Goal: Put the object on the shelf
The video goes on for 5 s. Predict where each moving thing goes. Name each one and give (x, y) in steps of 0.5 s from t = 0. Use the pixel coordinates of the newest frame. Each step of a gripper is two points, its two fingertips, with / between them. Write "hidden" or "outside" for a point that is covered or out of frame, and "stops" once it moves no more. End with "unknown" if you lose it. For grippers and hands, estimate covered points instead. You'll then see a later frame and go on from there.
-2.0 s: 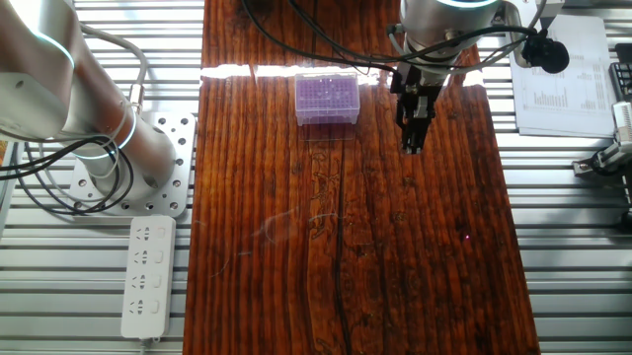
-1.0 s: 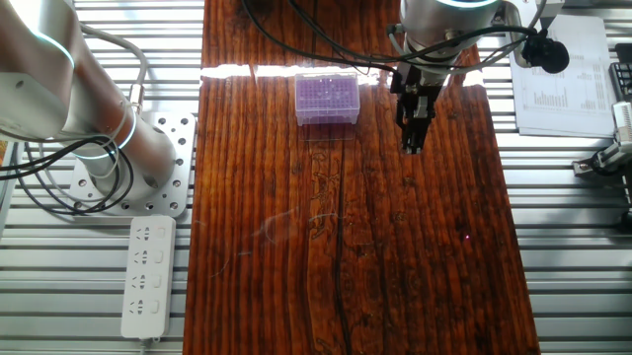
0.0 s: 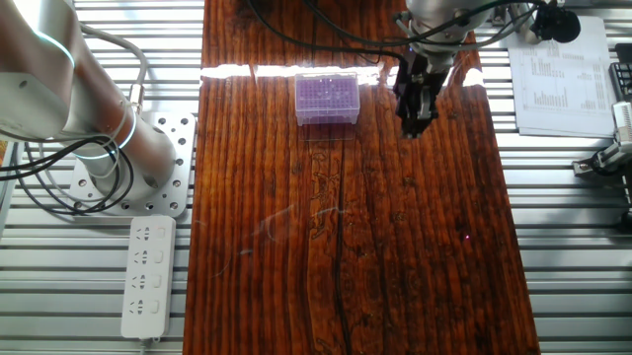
gripper: (400, 112)/(405, 138) (401, 123)/(402, 128) (401, 126)/(401, 126) (401, 126)/(401, 126) (402, 126)/(402, 126) (401, 121)/(401, 121) (400, 110)/(400, 110) (399, 110)/(399, 110) (392, 103)/(392, 103) (375, 82)/(377, 91) (374, 81)/(375, 90)

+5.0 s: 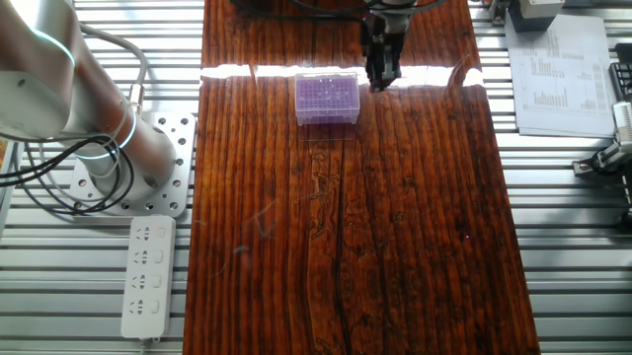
gripper: (373, 81)/(374, 90) (357, 81)/(360, 94) (354, 71)/(358, 99) (353, 59)/(357, 104) (346, 52)/(349, 95) (343, 56)/(345, 98) (343, 60)/(345, 101) (343, 60)/(348, 101) (337, 67)/(340, 108) stops

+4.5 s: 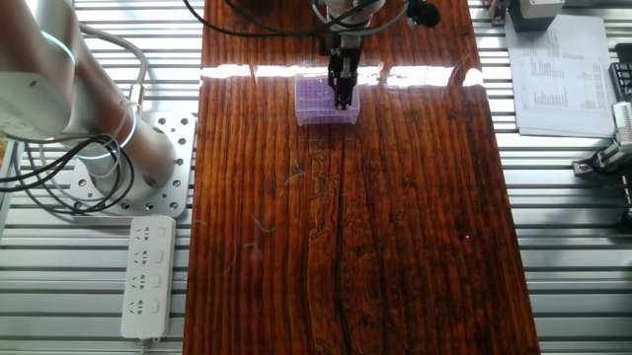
purple pipette tip box: (327, 99) (327, 99) (327, 99) (327, 99) (327, 99) (327, 99) (327, 99) (327, 99) (327, 99) (328, 99) (332, 78)
gripper: (335, 69)/(339, 110) (333, 69)/(337, 109) (332, 71)/(337, 110) (331, 75)/(336, 114) (329, 76)/(334, 115) (327, 78)/(331, 117) (325, 81)/(329, 120) (324, 80)/(328, 120) (325, 84)/(328, 119) (327, 80)/(329, 115) (329, 60)/(334, 97)

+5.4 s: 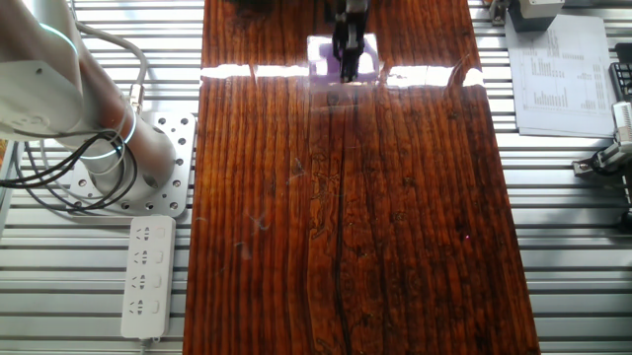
purple pipette tip box: (343, 60) (349, 50) (355, 40) (361, 31) (361, 25) (356, 7) hidden hidden hidden hidden hidden
gripper: (340, 45)/(345, 81) (352, 22)/(357, 58) (355, 15)/(362, 48) (354, 14)/(364, 47) (352, 7)/(364, 41) outside/(360, 9) outside outside outside outside outside

